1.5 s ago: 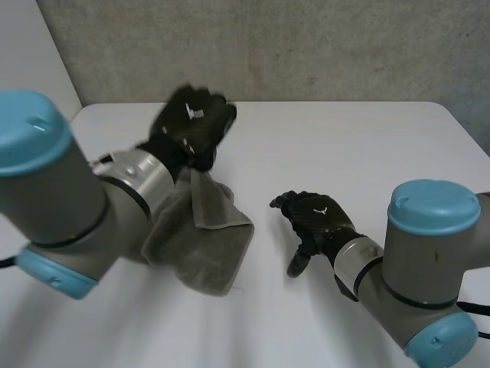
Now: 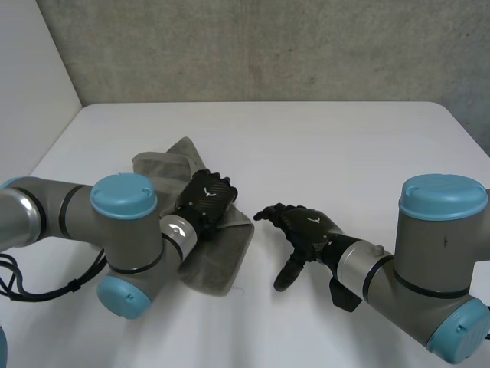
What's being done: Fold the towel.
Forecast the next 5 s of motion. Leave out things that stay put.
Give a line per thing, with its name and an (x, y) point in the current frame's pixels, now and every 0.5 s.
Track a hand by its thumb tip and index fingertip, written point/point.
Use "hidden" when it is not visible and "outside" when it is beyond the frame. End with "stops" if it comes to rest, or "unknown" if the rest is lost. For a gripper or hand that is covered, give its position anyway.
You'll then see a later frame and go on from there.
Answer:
gray towel: (182, 219) (181, 218) (179, 217) (172, 213) (166, 211) (177, 194) (200, 210) (211, 188) (220, 165) (218, 196) (207, 202)
left robot hand: (218, 220)/(234, 197) (215, 215)/(228, 193) (212, 210)/(222, 189) (199, 167)/(211, 143) (145, 157)/(154, 134) (105, 119)/(113, 101) (115, 148)/(122, 137) (126, 114)/(134, 106) (107, 129)/(113, 122) (90, 184)/(98, 176) (73, 187)/(81, 179)
right robot hand: (279, 287)/(255, 219) (279, 287)/(255, 219) (279, 287)/(255, 219) (277, 283)/(253, 214) (234, 305)/(216, 233) (258, 202)/(249, 165) (287, 202)/(269, 182) (267, 156)/(250, 137) (263, 197)/(242, 178) (278, 248)/(261, 231) (272, 229)/(255, 210)

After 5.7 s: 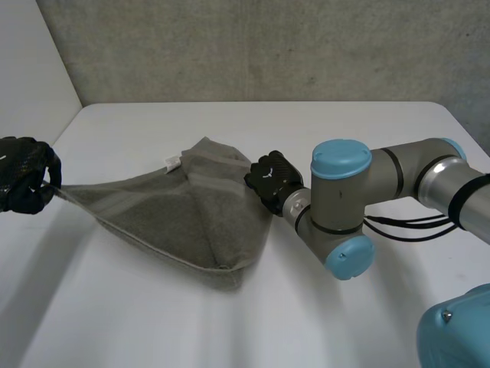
gray towel: (191, 210) (191, 210) (191, 210) (198, 210) (215, 212) (232, 213) (239, 220) (239, 231) (239, 242) (239, 244) (245, 234)
left robot hand: (50, 192)/(57, 185) (48, 191)/(55, 184) (49, 191)/(55, 184) (52, 184)/(60, 177) (61, 164)/(69, 157) (70, 145)/(78, 137) (80, 151)/(87, 143) (90, 175)/(97, 167) (101, 198)/(107, 191) (103, 203)/(109, 195) (93, 191)/(100, 184)
right robot hand: (264, 202)/(247, 182) (260, 207)/(243, 187) (260, 210)/(243, 190) (271, 201)/(254, 182) (302, 181)/(283, 162) (334, 161)/(312, 142) (343, 173)/(320, 152) (339, 207)/(315, 183) (335, 240)/(310, 214) (332, 245)/(311, 221) (351, 212)/(330, 189)

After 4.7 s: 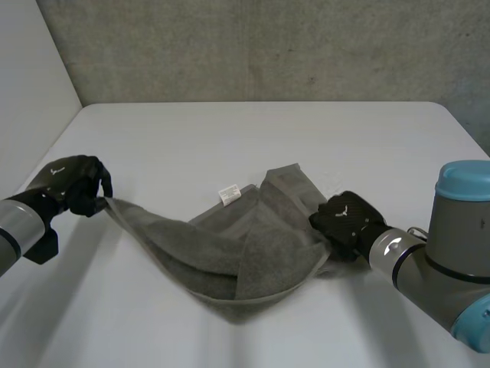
gray towel: (239, 244) (249, 228) (257, 213) (260, 206) (262, 199) (264, 196) (262, 211) (262, 217) (262, 217) (262, 217) (283, 220)
left robot hand: (103, 203)/(109, 195) (87, 183)/(94, 176) (73, 165)/(80, 159) (65, 154)/(73, 148) (57, 144)/(65, 136) (59, 142)/(66, 129) (98, 176)/(104, 138) (119, 220)/(122, 172) (115, 233)/(124, 185) (113, 235)/(125, 188) (106, 226)/(119, 177)
right robot hand: (331, 244)/(312, 222) (365, 190)/(342, 167) (395, 148)/(368, 124) (413, 151)/(385, 124) (430, 155)/(401, 124) (439, 159)/(408, 123) (412, 169)/(380, 118) (405, 236)/(363, 176) (411, 259)/(372, 201) (406, 251)/(377, 210) (436, 221)/(412, 189)

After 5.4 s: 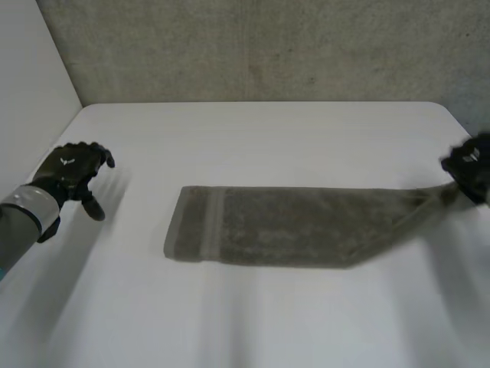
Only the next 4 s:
gray towel: (305, 224) (247, 224) (247, 224) (260, 226) (248, 228) (237, 229) (228, 231) stops
left robot hand: (100, 217)/(113, 166) (121, 200)/(129, 143) (175, 230)/(191, 173) (172, 226)/(189, 169) (179, 234)/(193, 179) (186, 241)/(196, 188) (188, 236)/(195, 183) (168, 177)/(175, 114) (157, 141)/(163, 73)
right robot hand: (469, 193)/(446, 166) (225, 247)/(208, 221) (310, 263)/(292, 236) (342, 241)/(323, 209) (316, 248)/(294, 207) (289, 254)/(265, 204) (279, 245)/(254, 183) (335, 170)/(320, 92) (369, 125)/(360, 37)

